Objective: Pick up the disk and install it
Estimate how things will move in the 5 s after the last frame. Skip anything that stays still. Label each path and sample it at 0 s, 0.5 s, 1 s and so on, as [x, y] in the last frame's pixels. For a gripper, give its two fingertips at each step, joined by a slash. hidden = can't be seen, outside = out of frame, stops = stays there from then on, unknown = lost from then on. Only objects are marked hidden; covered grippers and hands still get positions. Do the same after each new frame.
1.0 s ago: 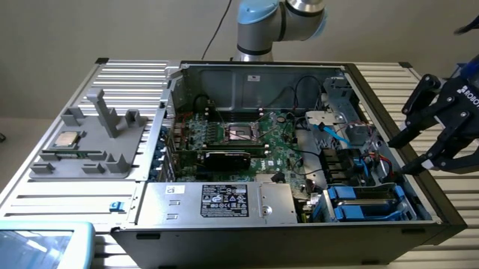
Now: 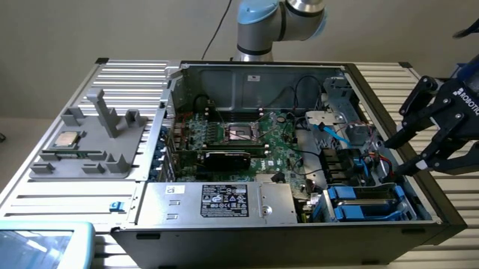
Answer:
gripper: [403, 172]/[391, 148] [401, 171]/[390, 147] [396, 171]/[389, 149] [392, 173]/[386, 151] [388, 175]/[384, 154] [385, 176]/[382, 156] [383, 175]/[381, 159] [382, 173]/[380, 161] [382, 172]/[380, 162] stops

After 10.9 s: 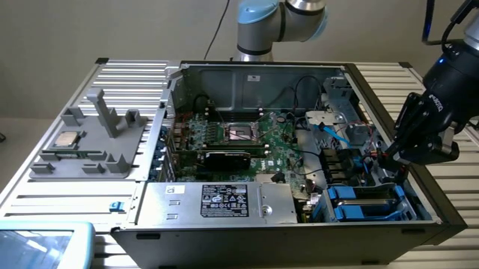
gripper: [387, 168]/[387, 165] [389, 169]/[388, 166] [390, 171]/[389, 167] [387, 172]/[387, 169] [386, 174]/[385, 170] [386, 175]/[386, 172] stops

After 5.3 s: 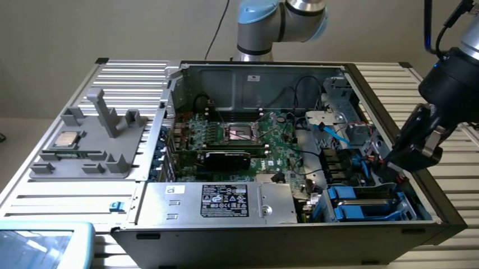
gripper: [383, 177]/[384, 174] [383, 176]/[384, 174] [383, 178]/[384, 175] [381, 180]/[383, 177] [380, 181]/[382, 178] [380, 181]/[382, 178] [378, 184]/[384, 175] [377, 186]/[386, 172] [378, 183]/[387, 169] [378, 178]/[388, 164] [377, 172]/[386, 158]

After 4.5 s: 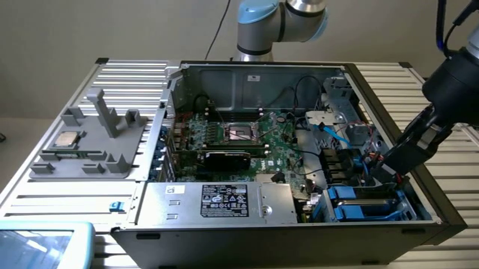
gripper: [378, 178]/[388, 164] [377, 172]/[386, 158] [377, 165]/[387, 151] [380, 159]/[389, 145] [386, 153]/[396, 138] [387, 152]/[397, 137] [387, 152]/[397, 138] [387, 152]/[397, 138] [387, 152]/[397, 138] [388, 154]/[398, 139] [393, 162]/[403, 146]

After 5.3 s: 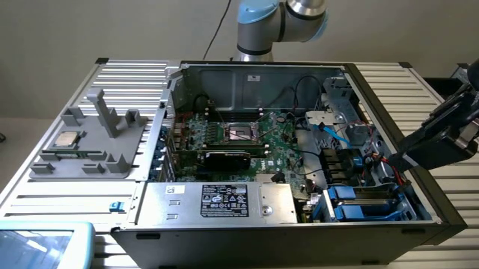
gripper: [397, 168]/[407, 151] [403, 177]/[413, 159] [404, 180]/[412, 160] [404, 181]/[411, 161] [405, 184]/[409, 162] [407, 188]/[407, 164] [409, 191]/[406, 166] [411, 195]/[405, 169] [413, 199]/[404, 171] [415, 202]/[403, 174] [418, 206]/[403, 177]

